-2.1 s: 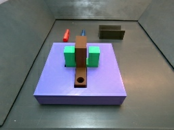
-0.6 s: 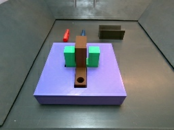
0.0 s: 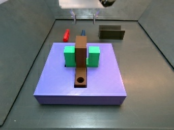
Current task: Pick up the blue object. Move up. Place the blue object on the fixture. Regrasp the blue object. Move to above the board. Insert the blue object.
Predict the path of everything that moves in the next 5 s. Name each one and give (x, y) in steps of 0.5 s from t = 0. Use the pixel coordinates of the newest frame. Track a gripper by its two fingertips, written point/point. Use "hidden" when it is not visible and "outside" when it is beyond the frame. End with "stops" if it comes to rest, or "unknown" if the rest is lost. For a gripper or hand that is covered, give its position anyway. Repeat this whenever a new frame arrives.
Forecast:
blue peg: (83, 36) (83, 36) (83, 36) (83, 36) (83, 36) (84, 36) (85, 36) (86, 34) (87, 33) (88, 31) (89, 25)
gripper: (93, 23)/(76, 24) (93, 28)/(76, 28) (94, 33)/(77, 33) (93, 38)/(77, 37) (94, 39)/(77, 39) (94, 39)/(77, 39) (88, 40)/(81, 40) (89, 38)/(82, 38) (90, 38)/(82, 38) (92, 35)/(84, 35) (92, 27)/(84, 27)

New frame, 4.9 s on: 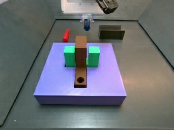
blue peg: (87, 25) (96, 24) (104, 23) (111, 22) (114, 22) (113, 25) (112, 26) stops
gripper: (91, 28)/(83, 28) (99, 25)/(91, 26) (108, 23)/(100, 24) (116, 19)/(108, 21) (120, 20)/(112, 21) (118, 24)/(110, 26) (117, 24)/(109, 25) (116, 25)/(108, 26) (116, 25)/(108, 27) (122, 21)/(103, 24) (124, 13)/(105, 14)

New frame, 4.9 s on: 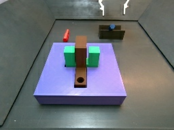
gripper: (123, 14)/(104, 16) (125, 9)/(106, 10) (127, 5)/(107, 4) (126, 5)/(107, 2) (125, 3)/outside (124, 8)/(106, 5) (124, 10)/(106, 9) (123, 13)/(105, 12) (122, 16)/(104, 16) (120, 20)/(103, 19) (121, 25)/(104, 25)

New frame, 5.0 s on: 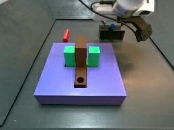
blue peg: (112, 27) hidden hidden hidden hidden (113, 22) (115, 14) hidden hidden hidden hidden
gripper: (121, 25)/(104, 25) (119, 28)/(103, 29) (119, 28)/(103, 29) (115, 28)/(107, 29) (116, 28)/(108, 28) (116, 26)/(108, 27) (119, 13)/(111, 14) outside outside outside outside

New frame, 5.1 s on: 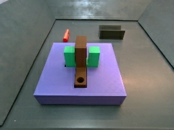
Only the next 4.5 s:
blue peg: hidden hidden (82, 1) (80, 3) (80, 19) (80, 33) (81, 46) (82, 59) (81, 61) (80, 63)
gripper: outside outside outside outside (91, 7)/(69, 4) (86, 33)/(67, 32) (82, 43)/(64, 43) (90, 54)/(72, 57) (93, 56)/(76, 59) (87, 59)/(70, 62)

